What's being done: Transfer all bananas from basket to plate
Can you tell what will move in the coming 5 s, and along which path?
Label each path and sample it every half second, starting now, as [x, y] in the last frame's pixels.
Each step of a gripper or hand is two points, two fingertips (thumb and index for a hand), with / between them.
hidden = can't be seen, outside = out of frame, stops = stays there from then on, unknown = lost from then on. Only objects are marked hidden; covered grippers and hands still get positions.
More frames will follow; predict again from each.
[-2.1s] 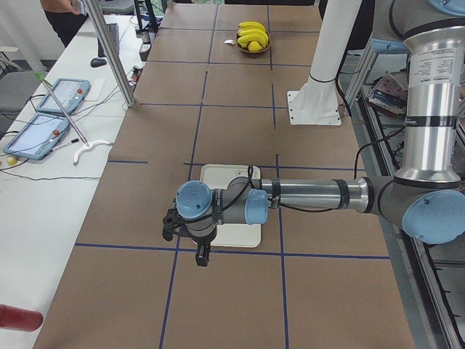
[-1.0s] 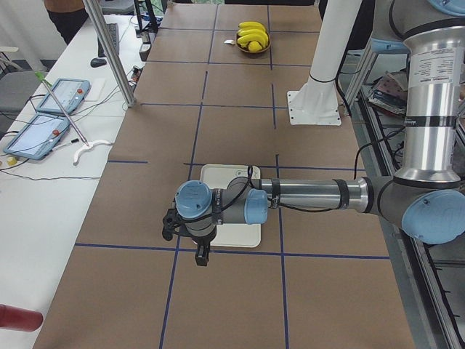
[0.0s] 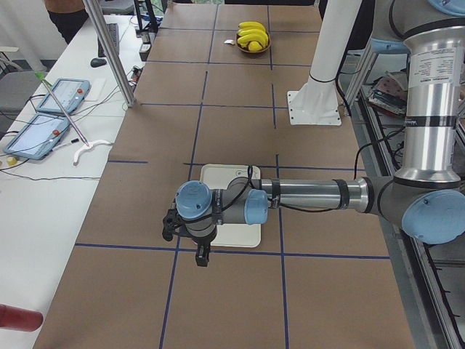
robot's right gripper: outside outside outside [246, 11]/[246, 7] [253, 19]/[251, 15] [256, 25]/[253, 19] [258, 26]/[255, 21] [260, 27]/[257, 21] stops

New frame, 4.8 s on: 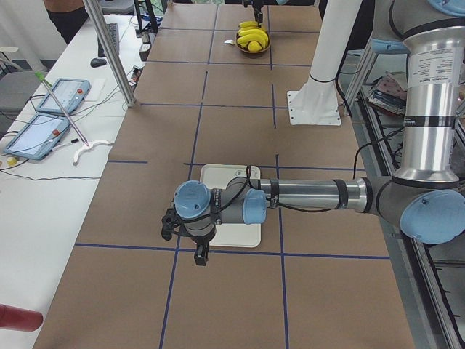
yellow banana: [252, 25] [253, 22] [253, 18] [251, 14] [244, 9] [238, 4] [231, 1] [225, 10] [224, 34] [232, 43] [240, 53]
robot's left gripper: [205, 259]/[210, 232] [205, 259]/[210, 233] [205, 259]/[209, 232] [205, 259]/[210, 233] [205, 259]/[210, 233] [205, 259]/[210, 232] [199, 251]/[205, 224] [186, 217]/[191, 193] [185, 164]/[188, 143] [196, 120]/[196, 100] [213, 83]/[209, 62]
robot's right gripper: [260, 29]/[257, 24] [260, 29]/[258, 26] [259, 25]/[258, 23] [260, 16]/[258, 14] [258, 8]/[256, 6] outside outside [225, 14]/[224, 13] [232, 36]/[231, 35] [241, 54]/[240, 53] [247, 59]/[246, 58]

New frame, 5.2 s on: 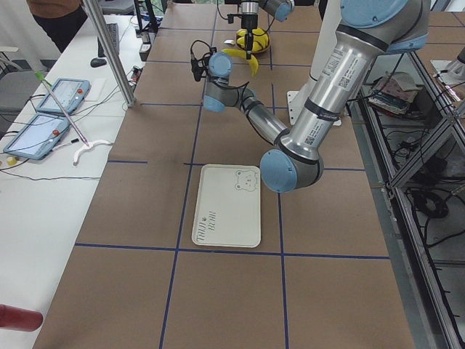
yellow banana: [243, 57] [246, 59] [248, 61] [250, 62] [250, 63] [250, 71] [246, 101] [241, 131] [237, 158] [234, 182] [230, 205]
human hand on the left: outside outside [73, 4]/[73, 9] [72, 5]/[74, 9] [71, 5]/[75, 8] [70, 8]/[77, 10] [72, 18]/[79, 21] [74, 29]/[81, 31] [77, 36]/[84, 38] [82, 39]/[88, 42] [86, 42]/[93, 45]
human hand on the right: outside outside outside outside outside [52, 57]/[56, 59] outside outside outside outside [89, 41]/[94, 44]
robot's left gripper: [218, 76]/[215, 55] [231, 65]/[228, 45] [239, 63]/[237, 44] [240, 62]/[239, 49] [240, 63]/[239, 56] [238, 66]/[237, 59] [224, 84]/[223, 77] [225, 119]/[224, 113] [228, 172]/[227, 166] [220, 205]/[219, 199] [220, 215]/[218, 209]
robot's right gripper: [249, 60]/[248, 60] [253, 62]/[252, 62] [254, 63]/[253, 62] [255, 62]/[253, 62] [255, 62]/[253, 61] [256, 56]/[253, 55] [248, 43]/[246, 43] [236, 36]/[236, 35] [231, 34]/[233, 32] stops

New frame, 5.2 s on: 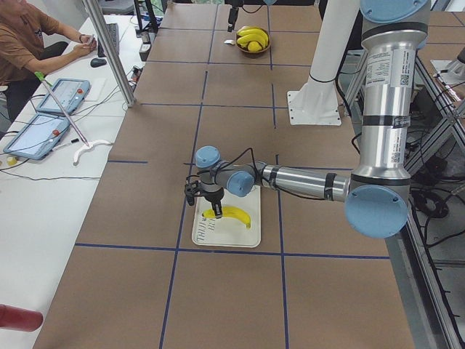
yellow banana: [229, 214] [227, 217] [226, 219] stops
robot's left gripper: [219, 217]/[218, 211] [216, 220]/[214, 212] [208, 220]/[207, 202] [206, 193]/[206, 175] [208, 182]/[207, 164] [209, 178]/[207, 161] [208, 175]/[207, 158] stops
robot's right gripper: [230, 32]/[232, 30] [229, 32]/[232, 29] [230, 29]/[232, 26] [241, 22]/[240, 15] [249, 24]/[249, 18] [256, 29]/[256, 23] [259, 31]/[259, 27] [261, 32]/[261, 28] stops

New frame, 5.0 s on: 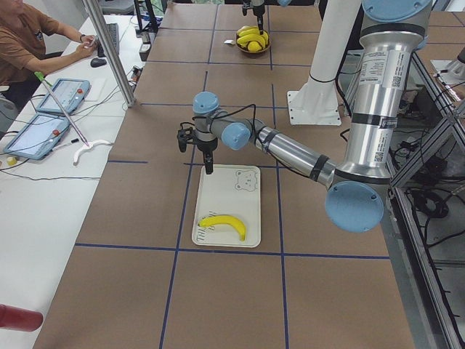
yellow banana: [254, 33] [253, 26] [252, 18] [251, 11] [241, 13] [232, 22] [235, 50] [238, 58] [242, 67] [243, 69] [243, 72]
robot's left gripper: [209, 173]/[207, 156] [209, 174]/[207, 156] [209, 173]/[207, 156] [209, 174]/[207, 156] [207, 170]/[205, 153] [209, 152]/[207, 136] [215, 118]/[214, 100] [224, 94]/[220, 75] [232, 76]/[228, 57] [240, 73]/[237, 56] [240, 72]/[239, 63]
robot's right gripper: [262, 35]/[262, 31] [261, 33]/[261, 30] [261, 27]/[261, 24] [261, 16]/[261, 14] [246, 10]/[246, 7] [240, 31]/[239, 28] [246, 56]/[245, 54] [250, 67]/[250, 65] stops

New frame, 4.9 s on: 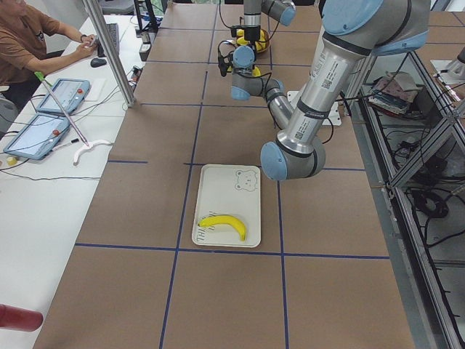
yellow banana: [245, 71] [237, 80] [229, 89] [224, 105] [227, 146] [229, 180] [228, 193] [227, 205] stops
robot's left gripper: [241, 73]/[239, 60] [239, 72]/[238, 65] [234, 77]/[233, 70] [217, 107]/[215, 100] [218, 157]/[216, 151] [224, 186]/[223, 180] [224, 199]/[223, 193] [222, 205]/[221, 198] [222, 205]/[220, 187] [217, 177]/[216, 159] [214, 152]/[212, 135]
robot's right gripper: [252, 70]/[251, 68] [253, 69]/[252, 67] [255, 64]/[253, 60] [252, 59]/[250, 55] [249, 57]/[247, 53] [249, 57]/[247, 53] [249, 57]/[247, 53] [249, 57]/[247, 53] [249, 54]/[247, 50] [249, 50]/[249, 44] [254, 42]/[254, 35]

